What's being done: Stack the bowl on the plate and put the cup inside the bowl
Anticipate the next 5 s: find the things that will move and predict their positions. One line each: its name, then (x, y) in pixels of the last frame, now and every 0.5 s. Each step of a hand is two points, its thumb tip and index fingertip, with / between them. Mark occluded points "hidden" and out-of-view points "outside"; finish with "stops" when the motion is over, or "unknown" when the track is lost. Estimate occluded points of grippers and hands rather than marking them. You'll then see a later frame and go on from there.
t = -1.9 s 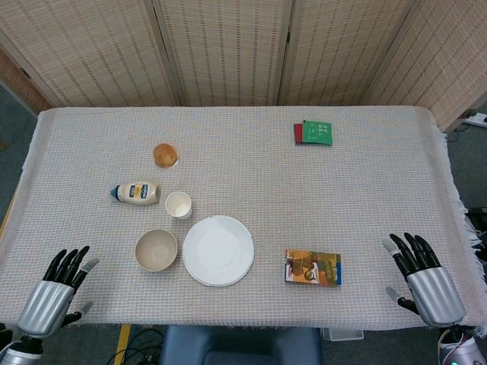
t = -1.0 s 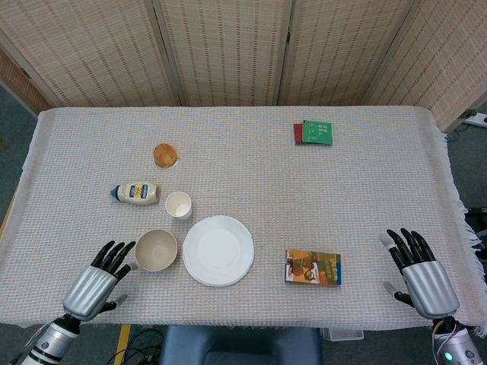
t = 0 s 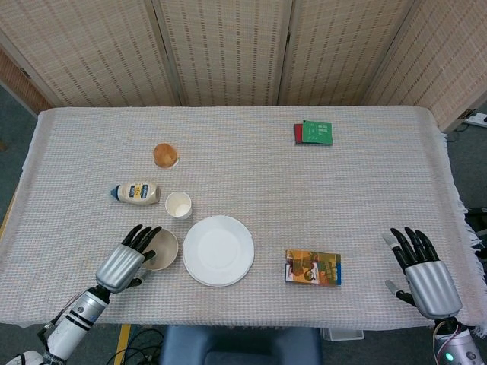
beige bowl: (157, 249) (157, 249) (155, 249) (167, 248) (199, 248) (217, 252) (218, 252) stops
left robot hand: (148, 273)/(154, 255) (147, 272)/(154, 255) (147, 271)/(153, 255) (158, 271)/(166, 257) (191, 271)/(199, 258) (209, 274)/(217, 261) (211, 273)/(218, 259) (212, 274)/(221, 261) (212, 273)/(221, 260) (209, 274)/(223, 256) (196, 269)/(215, 241)
right robot hand: (386, 281)/(384, 234) (385, 280)/(382, 233) (385, 281)/(382, 233) (387, 275)/(385, 227) (392, 266)/(392, 217) (396, 266)/(398, 216) (402, 265)/(405, 217) stops

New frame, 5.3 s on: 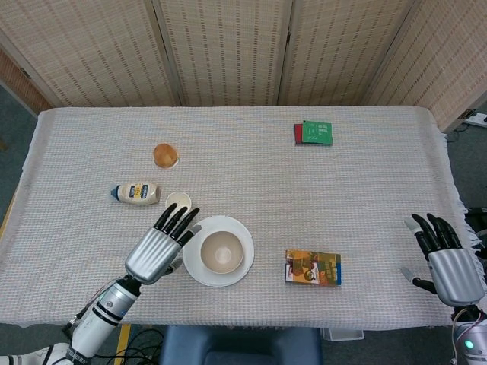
white paper cup: (179, 205) (179, 205) (179, 205) (179, 205) (179, 205) (178, 206) (179, 205) (179, 206) (179, 208) (180, 211) (179, 215)
left robot hand: (182, 260)/(200, 227) (170, 235)/(189, 199) (176, 218)/(196, 187) (177, 215)/(195, 187) (175, 217)/(193, 192) (173, 218)/(191, 193) (171, 217)/(189, 193) (169, 216)/(187, 191) (169, 217)/(186, 194) (171, 220)/(188, 196) (170, 225)/(188, 199)

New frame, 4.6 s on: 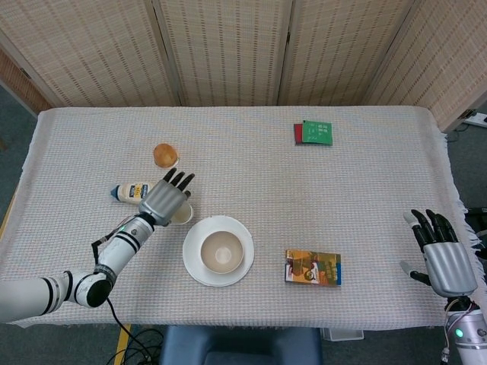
white paper cup: (180, 211) (178, 216) (193, 229) (215, 247) (216, 247) (216, 248) (215, 252) (220, 253) stops
left robot hand: (171, 221)/(189, 196) (170, 226)/(187, 199) (184, 240)/(200, 211) (205, 259)/(223, 229) (207, 258)/(226, 230) (206, 259)/(225, 232) (205, 261)/(223, 235) (210, 263)/(229, 237) (212, 261)/(232, 235) (211, 263)/(235, 231) (203, 269)/(226, 232)

